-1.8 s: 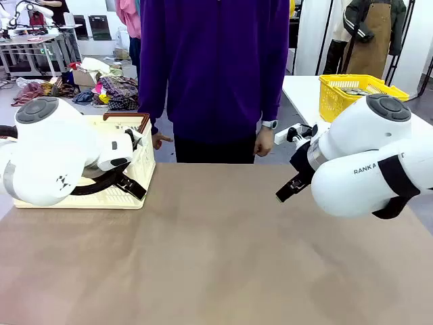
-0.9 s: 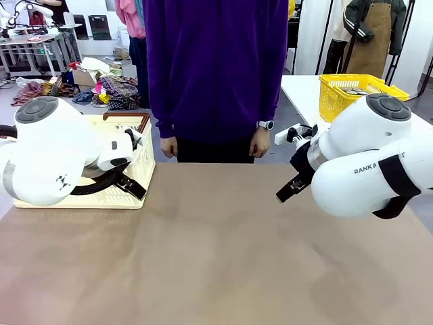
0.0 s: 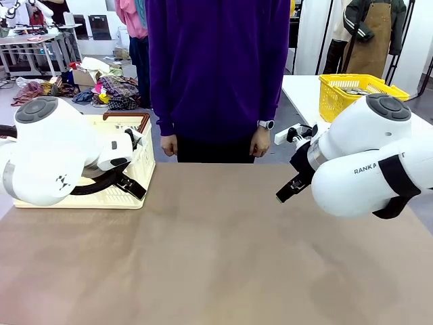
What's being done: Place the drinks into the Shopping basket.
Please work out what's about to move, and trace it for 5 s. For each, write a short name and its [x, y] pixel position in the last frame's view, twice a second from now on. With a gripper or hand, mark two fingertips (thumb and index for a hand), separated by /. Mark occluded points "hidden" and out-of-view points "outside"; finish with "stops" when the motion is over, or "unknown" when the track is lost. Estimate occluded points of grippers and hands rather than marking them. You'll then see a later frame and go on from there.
green soda can: [343, 100] [343, 100] [343, 100] [343, 100] [343, 100] [343, 95] [342, 96] [337, 156] [332, 216] [329, 253] [330, 253]
hand on the left: [176, 154]/[171, 155] [176, 154]/[171, 155] [178, 154]/[173, 156] [180, 155]/[175, 157] [191, 157]/[187, 159] [206, 160]/[202, 162] [201, 157]/[197, 159] [193, 143]/[189, 146] [184, 130]/[180, 132] [178, 126]/[174, 127] [182, 138]/[179, 140]
hand on the right: [250, 154]/[255, 156] [250, 154]/[255, 157] [253, 153]/[258, 154] [256, 151]/[260, 152] [289, 118]/[294, 121] [336, 74]/[342, 79] [334, 91]/[340, 98] [323, 151]/[339, 167] [312, 212]/[338, 236] [306, 240]/[340, 269] [277, 185]/[296, 198]
robot's left gripper: [141, 197]/[119, 183] [146, 202]/[124, 189] [151, 175]/[139, 184] [20, 127]/[24, 157] outside outside stops
robot's right gripper: [302, 184]/[280, 199] [300, 188]/[277, 201] [297, 180]/[283, 167] [416, 144]/[432, 109] outside outside stops

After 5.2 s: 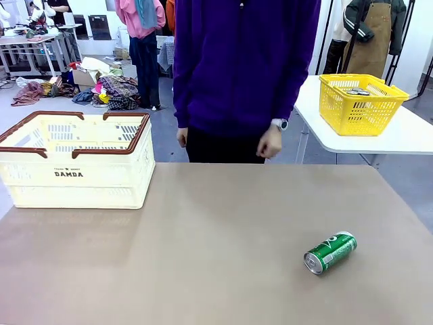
blue Pocari Sweat can: [354, 101] [354, 101] [354, 101] [354, 101] [354, 101] [354, 101] [359, 82] [363, 85] [357, 164] [360, 185] [361, 185]
hand on the left: [185, 144]/[183, 146] [191, 150]/[187, 152] [183, 150]/[180, 151] [176, 150]/[172, 150] [178, 149]/[174, 149] [183, 151]/[179, 151] [186, 152]/[182, 153] [182, 150]/[178, 151] [175, 145]/[171, 146] [177, 146]/[172, 147] [183, 150]/[178, 151]
hand on the right: [258, 154]/[264, 156] [280, 154]/[284, 156] [266, 152]/[270, 155] [252, 151]/[256, 154] [256, 141]/[260, 144] [298, 114]/[306, 116] [352, 74]/[364, 70] [357, 79]/[371, 74] [348, 153]/[369, 156] [327, 166]/[344, 169] [286, 150]/[293, 153]
robot's right gripper: outside [361, 162]/[339, 143] [378, 190]/[347, 193] [392, 212]/[359, 200] [389, 214]/[355, 202] [381, 210]/[357, 208] [363, 205]/[368, 229] [340, 186]/[360, 215] [368, 192]/[389, 220] outside outside

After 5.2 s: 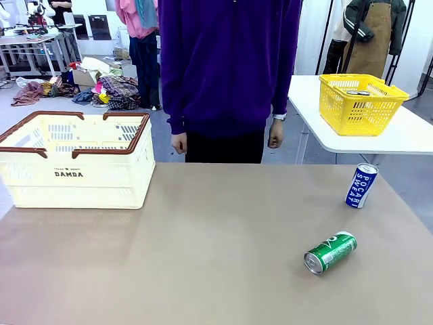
hand on the left: [185, 152]/[181, 153] [187, 150]/[183, 152] [186, 147]/[182, 149] [177, 146]/[173, 148] [175, 147]/[171, 150] [176, 149]/[171, 151] stops
hand on the right: [269, 144]/[273, 147] [265, 159]/[269, 161] [265, 153]/[269, 155] [256, 151]/[259, 153] [253, 152]/[256, 154] [252, 153]/[255, 155] stops
robot's right gripper: outside outside outside [367, 184]/[395, 211] [319, 195]/[343, 219] [320, 195]/[344, 219] [318, 217]/[344, 242] [309, 224]/[334, 247] [312, 237]/[338, 259] [310, 236]/[336, 259] [314, 246]/[332, 260]

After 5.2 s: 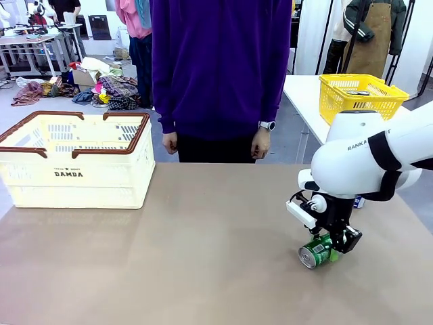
green soda can: [324, 248] [325, 248] [322, 229] [318, 205] [314, 181] [199, 167] [176, 200] [177, 202] [177, 203] [183, 209] [186, 211]
robot's right gripper: [315, 247]/[331, 260] [314, 248]/[330, 261] [324, 203]/[339, 220] [325, 185]/[332, 200] [312, 186]/[312, 195] [206, 169]/[191, 166] [181, 202]/[164, 204] [183, 204]/[165, 206] [185, 207]/[167, 205] [193, 213]/[175, 212] [198, 213]/[178, 212]

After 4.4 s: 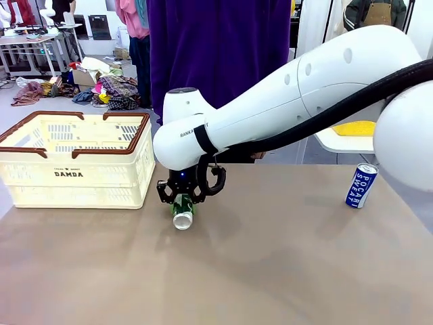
hand on the left: outside outside outside [175, 141]/[171, 143] [176, 139]/[172, 141] [177, 136]/[174, 138] [177, 133]/[174, 133] outside outside outside outside
hand on the right: [252, 155]/[256, 158] [251, 153]/[255, 156] [250, 152]/[254, 154] [249, 146]/[253, 148] [250, 141]/[253, 144] [254, 140]/[257, 143] [255, 136]/[257, 138] outside outside outside outside
robot's right gripper: [192, 212]/[174, 212] [197, 213]/[178, 212] [206, 208]/[176, 208] [230, 183]/[197, 179] [282, 193]/[255, 174] [282, 193]/[255, 174] [282, 193]/[255, 174] [296, 196]/[274, 175] [390, 173]/[394, 130] outside [428, 187]/outside

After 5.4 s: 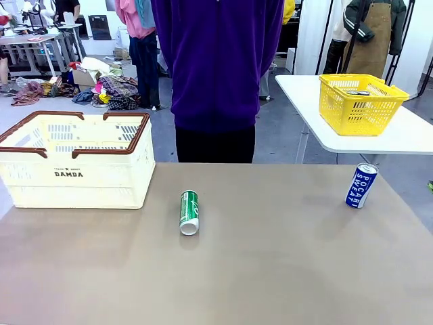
green soda can: [189, 213] [189, 213] [189, 213] [189, 213] [189, 213] [189, 213] [189, 213] [189, 213] [189, 213] [189, 210] [191, 201]
robot's left gripper: outside [140, 122]/[108, 139] [201, 184]/[167, 184] [192, 171]/[158, 173] [215, 200]/[181, 197] [212, 212]/[180, 209] [205, 213]/[175, 210] [206, 220]/[177, 218] [202, 220]/[177, 218] [200, 220]/[182, 218] [205, 192]/[186, 190]

